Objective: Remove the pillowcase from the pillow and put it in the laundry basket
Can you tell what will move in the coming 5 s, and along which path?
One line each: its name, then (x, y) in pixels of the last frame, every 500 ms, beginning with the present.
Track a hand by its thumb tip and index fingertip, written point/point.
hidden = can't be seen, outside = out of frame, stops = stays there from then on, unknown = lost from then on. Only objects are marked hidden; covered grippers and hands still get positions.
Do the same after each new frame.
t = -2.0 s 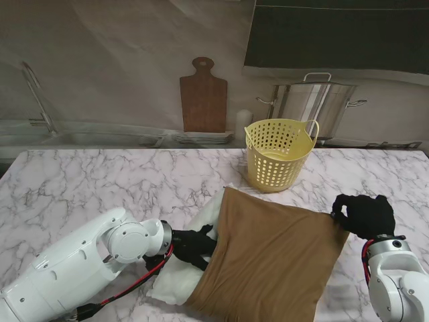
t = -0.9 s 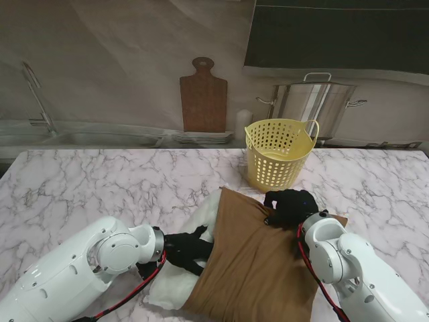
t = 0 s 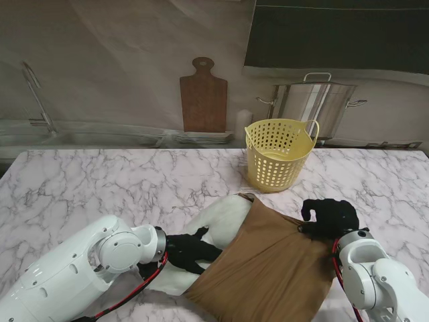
brown pillowcase: (269, 268) (263, 267) (257, 266) (252, 266) (252, 266) (250, 266) (247, 268) (244, 269) stops
white pillow: (244, 263) (241, 263) (238, 262) (236, 262) (236, 262) (234, 263) (232, 263) (228, 264) (225, 265) stops
left robot hand: (204, 272)/(223, 254) (205, 255)/(219, 237) (205, 236)/(215, 220) (206, 223)/(212, 208) (208, 218)/(216, 195) (201, 237)/(215, 207) (196, 246)/(212, 217) (197, 234)/(211, 209) (204, 222)/(215, 200) (204, 233)/(214, 213) (199, 240)/(212, 221)
right robot hand: (300, 229)/(306, 219) (290, 225)/(296, 216) (281, 222)/(285, 213) (272, 218)/(274, 209) (261, 223)/(266, 203) (255, 232)/(261, 202) (250, 233)/(253, 207) (247, 233)/(246, 211) (243, 232)/(242, 210) (239, 226)/(238, 205) (243, 222)/(242, 206)

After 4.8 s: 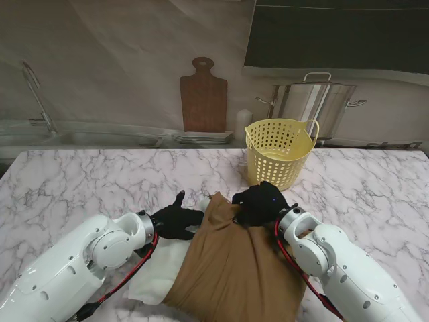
brown pillowcase: (240, 265) (247, 270) (245, 267) (243, 267) (240, 269) (249, 274) (262, 275) (262, 274) (254, 273) (248, 269) (244, 263)
white pillow: (223, 265) (227, 267) (226, 267) (225, 268) (223, 269) (229, 273) (236, 274) (238, 274) (234, 274) (229, 269) (225, 262)
left robot hand: (198, 237)/(210, 217) (201, 244)/(214, 227) (194, 249)/(210, 225) (193, 250)/(210, 225) (193, 252)/(209, 230) (198, 258)/(216, 236) (201, 261)/(219, 237) (198, 263)/(215, 237) (193, 258)/(208, 232) (188, 244)/(201, 219) (182, 223)/(193, 199)
right robot hand: (235, 220)/(234, 201) (256, 224)/(256, 212) (282, 221)/(282, 217) (269, 212)/(276, 197) (254, 229)/(259, 211) (260, 243)/(265, 222) (285, 238)/(293, 226) (298, 226)/(304, 222) (284, 246)/(284, 219) (271, 255)/(268, 218) (266, 242)/(262, 217)

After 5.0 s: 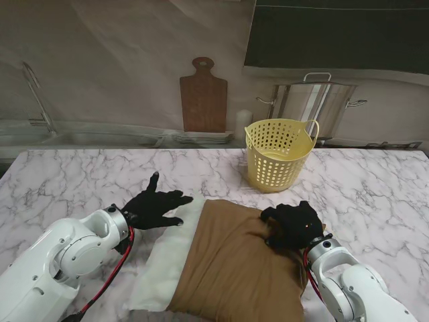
left robot hand: (182, 223)/(193, 199) (182, 257)/(197, 220) (184, 275)/(201, 233) (186, 275)/(203, 236) (184, 277)/(204, 239) (181, 277)/(203, 240) (180, 276)/(201, 241) stops
right robot hand: (266, 242)/(262, 217) (267, 238)/(264, 215) (269, 233)/(272, 208) (271, 231)/(277, 207) (278, 229)/(279, 215) (298, 215)/(297, 208) (297, 214)/(301, 194) (276, 230)/(281, 212) (287, 229)/(291, 215) (318, 219)/(323, 214) (284, 221)/(292, 195)

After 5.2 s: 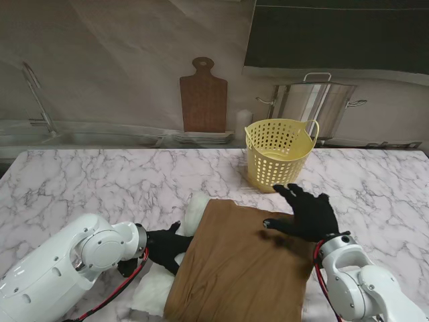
brown pillowcase: (245, 262) (247, 266) (259, 276) (261, 276) (262, 276) (259, 272) (263, 272) (265, 275) (267, 276) (266, 274) (266, 267)
white pillow: (226, 262) (227, 263) (236, 266) (236, 266) (237, 266) (241, 257) (249, 256) (247, 259) (246, 262) (244, 261) (241, 259)
left robot hand: (179, 274)/(200, 240) (181, 273)/(200, 241) (190, 274)/(211, 249) (189, 272)/(207, 244) (188, 270)/(204, 240) (192, 238)/(204, 207) (208, 250)/(231, 227) (204, 263)/(225, 239) (201, 272)/(220, 249) (194, 267)/(212, 245) (182, 258)/(196, 239)
right robot hand: (264, 223)/(273, 187) (242, 243)/(241, 227) (273, 245)/(278, 233) (287, 242)/(285, 234) (300, 240)/(293, 235) (291, 231)/(288, 225) (288, 227)/(285, 220) (281, 222)/(280, 208) (277, 230)/(278, 204) (284, 259)/(279, 216) (280, 244)/(267, 215)

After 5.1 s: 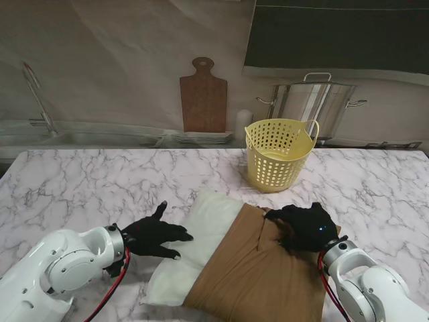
brown pillowcase: (265, 266) (265, 265) (265, 265) (265, 264) (266, 264) (272, 265) (278, 266) stops
white pillow: (241, 259) (241, 259) (241, 258) (241, 257) (242, 257) (245, 255) stops
left robot hand: (180, 257)/(193, 238) (195, 255)/(208, 230) (209, 253)/(222, 223) (219, 248)/(230, 218) (220, 253)/(233, 227) (225, 250)/(238, 227) (227, 248)/(240, 227) (216, 245)/(226, 222) (202, 240)/(210, 211) (215, 247)/(228, 214) (223, 269)/(239, 231)
right robot hand: (280, 242)/(265, 215) (278, 240)/(264, 213) (276, 237)/(263, 212) (272, 235)/(259, 211) (247, 250)/(241, 222) (247, 267)/(248, 246) (257, 274)/(267, 257) (261, 273)/(271, 257) (254, 270)/(262, 252) (252, 266)/(260, 250) (252, 266)/(260, 250)

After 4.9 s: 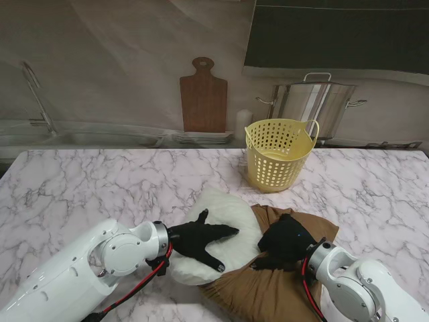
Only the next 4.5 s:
brown pillowcase: (278, 266) (276, 265) (277, 265) (279, 266) (283, 266) (283, 266) (269, 264) (261, 263) (258, 263) (255, 262)
white pillow: (246, 253) (247, 252) (248, 250) (249, 247) (252, 247) (250, 248) (231, 248) (221, 249) (217, 249) (215, 249)
left robot hand: (223, 270)/(239, 231) (224, 265)/(241, 232) (223, 258)/(243, 233) (217, 249)/(242, 232) (215, 249)/(241, 232) (212, 250)/(235, 233) (192, 253)/(206, 229) (208, 220)/(218, 195) (229, 236)/(238, 207) (224, 256)/(237, 226)
right robot hand: (251, 266)/(260, 250) (256, 269)/(261, 251) (267, 269)/(274, 252) (282, 264)/(291, 249) (290, 260)/(300, 246) (287, 261)/(295, 248) (267, 262)/(264, 248) (256, 262)/(253, 250) (253, 263)/(249, 251) (253, 253)/(251, 246)

